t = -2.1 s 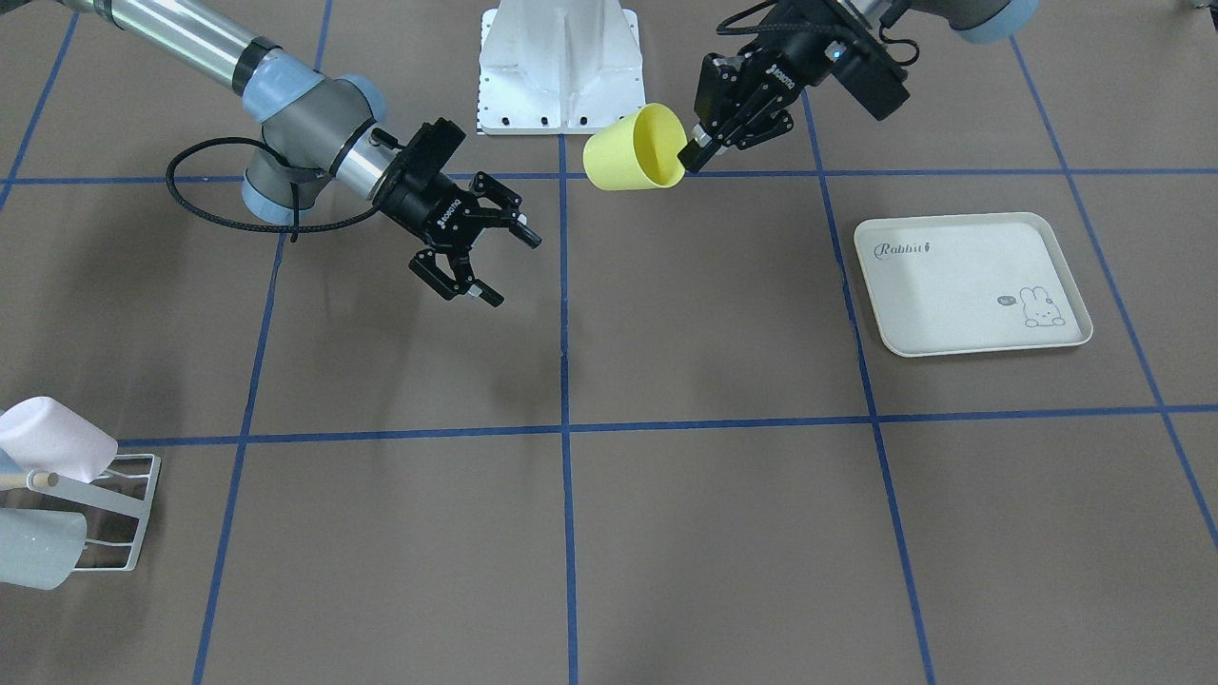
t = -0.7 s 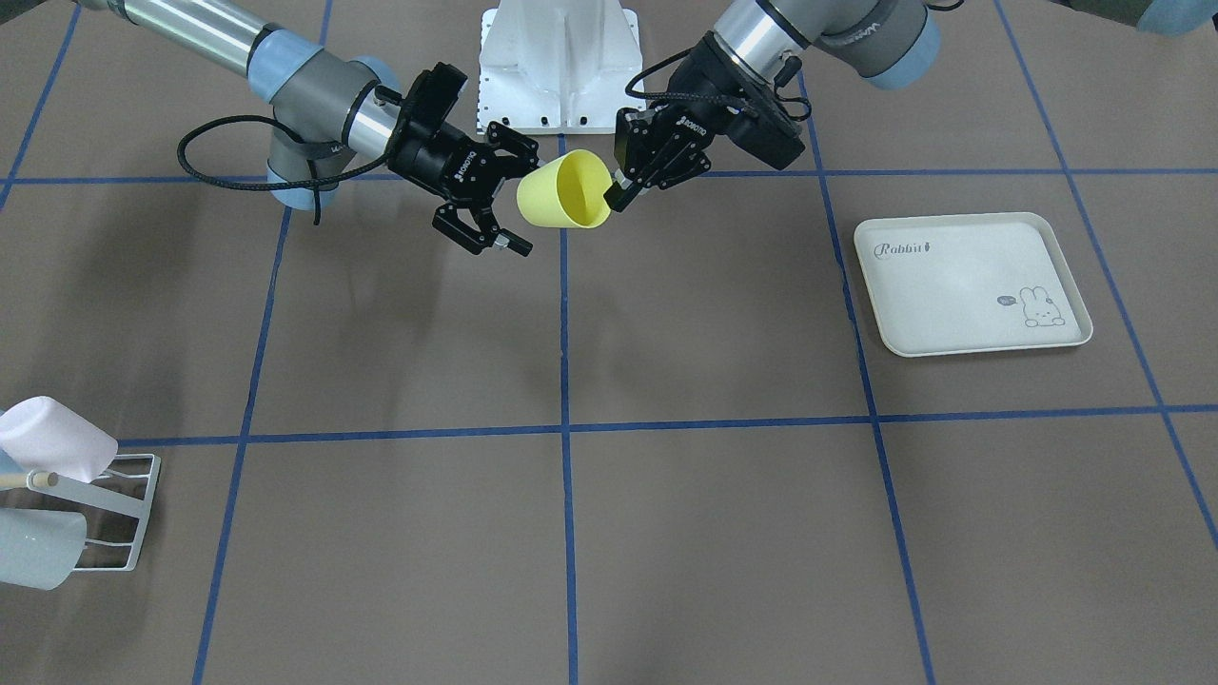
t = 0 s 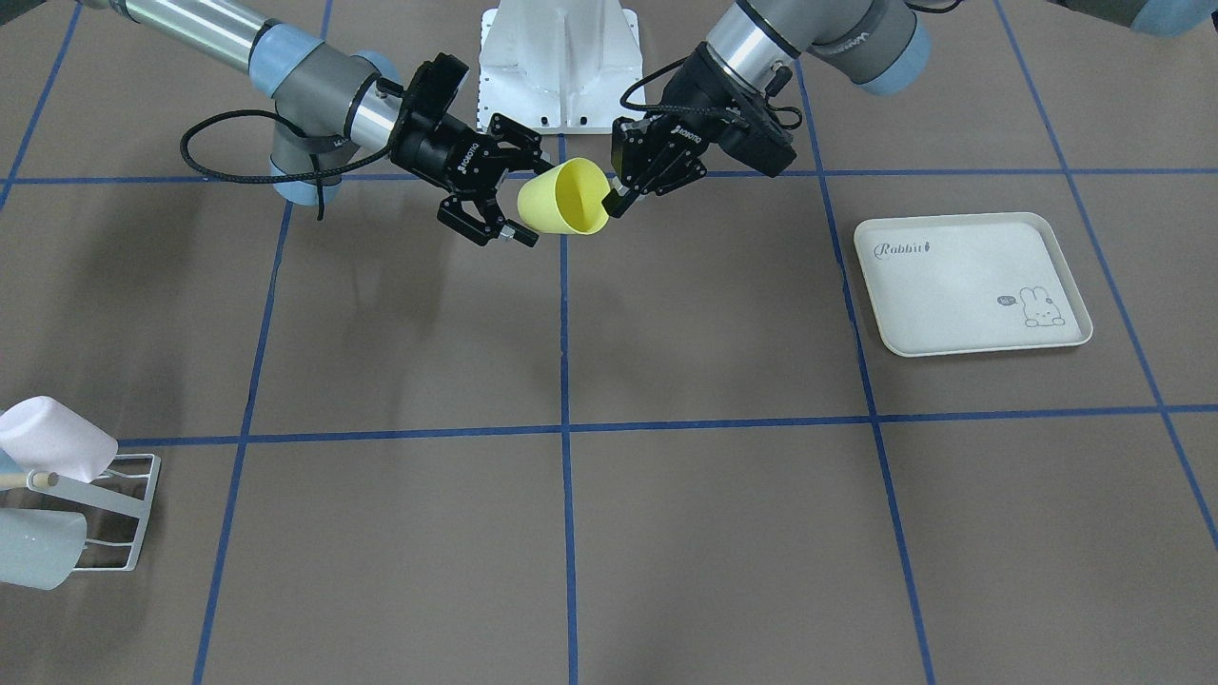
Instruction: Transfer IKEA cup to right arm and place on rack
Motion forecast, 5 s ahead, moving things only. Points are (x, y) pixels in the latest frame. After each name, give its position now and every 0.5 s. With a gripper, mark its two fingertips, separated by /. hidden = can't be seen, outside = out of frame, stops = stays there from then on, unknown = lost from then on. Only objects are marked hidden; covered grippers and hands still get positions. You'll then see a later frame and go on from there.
yellow cup: (563, 198) (563, 197) (563, 196) (562, 194) (556, 190) (510, 212) (420, 263) (330, 314) hidden hidden hidden
robot's left gripper: (610, 210)/(610, 210) (610, 210)/(609, 210) (609, 209)/(609, 209) (609, 208)/(608, 208) (611, 206)/(606, 204) (653, 197)/(602, 176) (748, 188)/(683, 169) (837, 190)/(768, 172) (935, 209)/(859, 192) (965, 210)/(886, 193) (956, 203)/(878, 184)
robot's right gripper: (566, 183)/(538, 238) (563, 189)/(540, 235) (563, 183)/(539, 231) (562, 184)/(540, 229) (554, 181)/(533, 222) (544, 189)/(522, 229) (517, 215)/(489, 254) (384, 271)/(347, 310) (98, 343)/(43, 385) outside outside

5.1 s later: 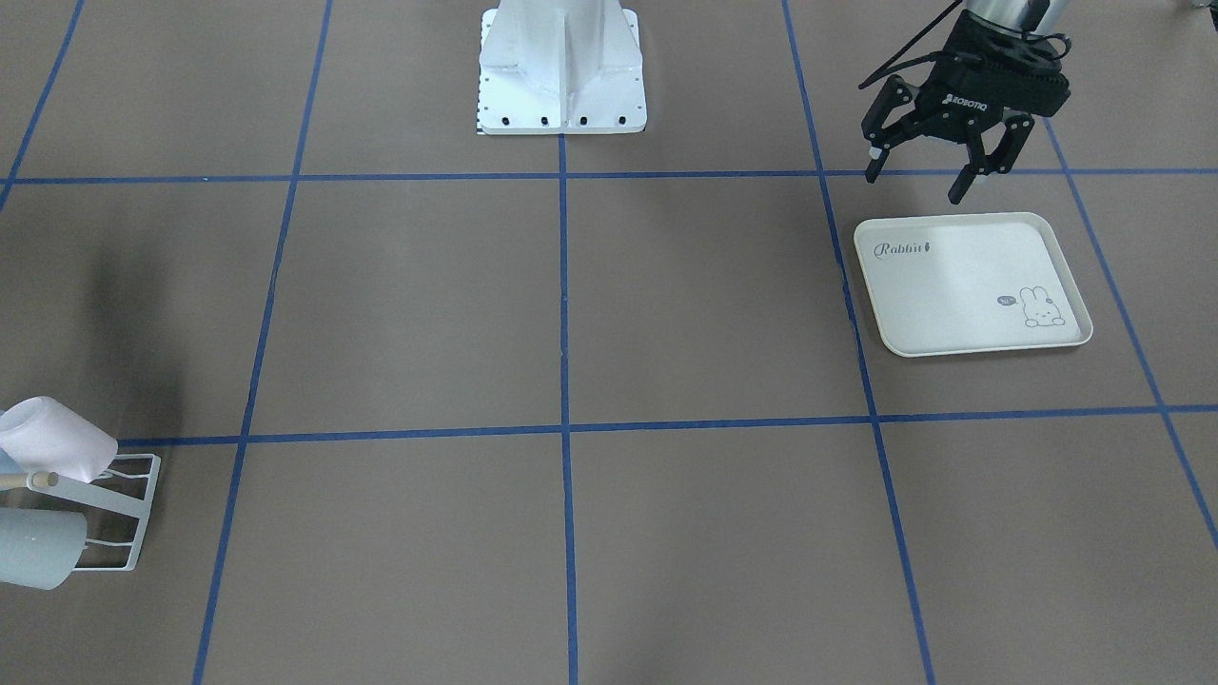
robot's left gripper: (951, 200)/(874, 181) (944, 190)/(868, 167) (946, 181)/(870, 156) (946, 181)/(870, 157) (939, 180)/(865, 155) (932, 182)/(859, 157) (928, 189)/(856, 164) stops

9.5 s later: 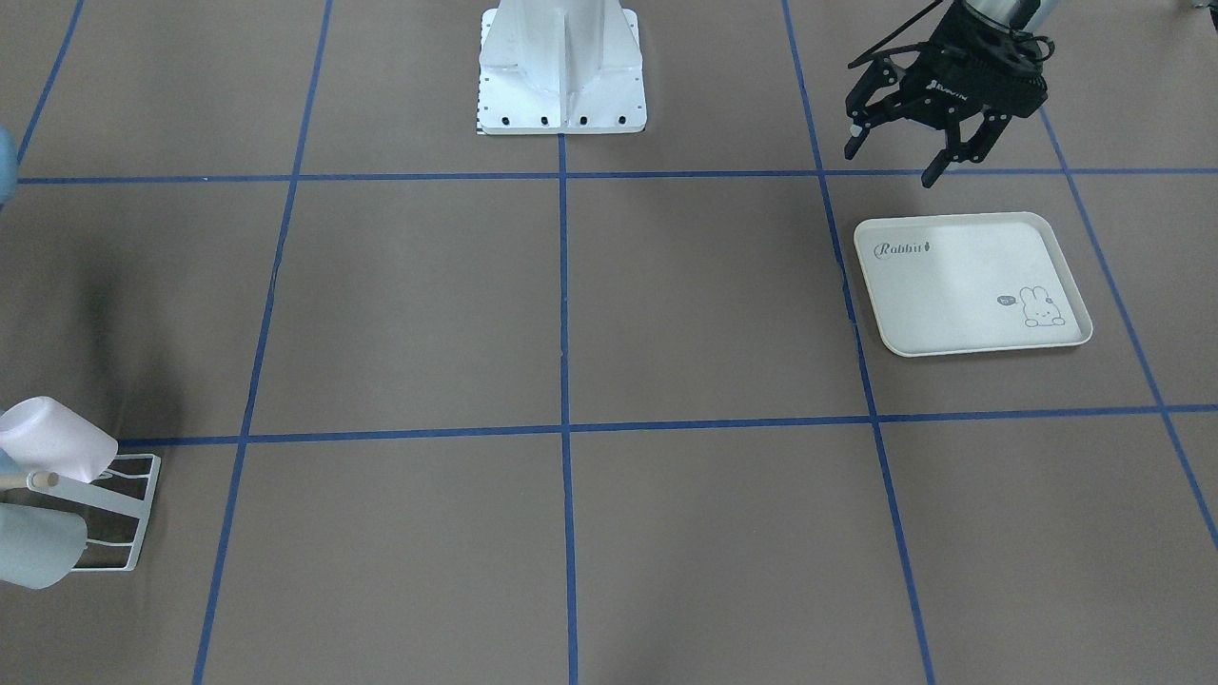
robot's left gripper: (922, 183)/(851, 156) (927, 184)/(856, 158) (938, 188)/(865, 163) (1053, 214)/(973, 191) outside/(1205, 199) outside outside outside outside stops

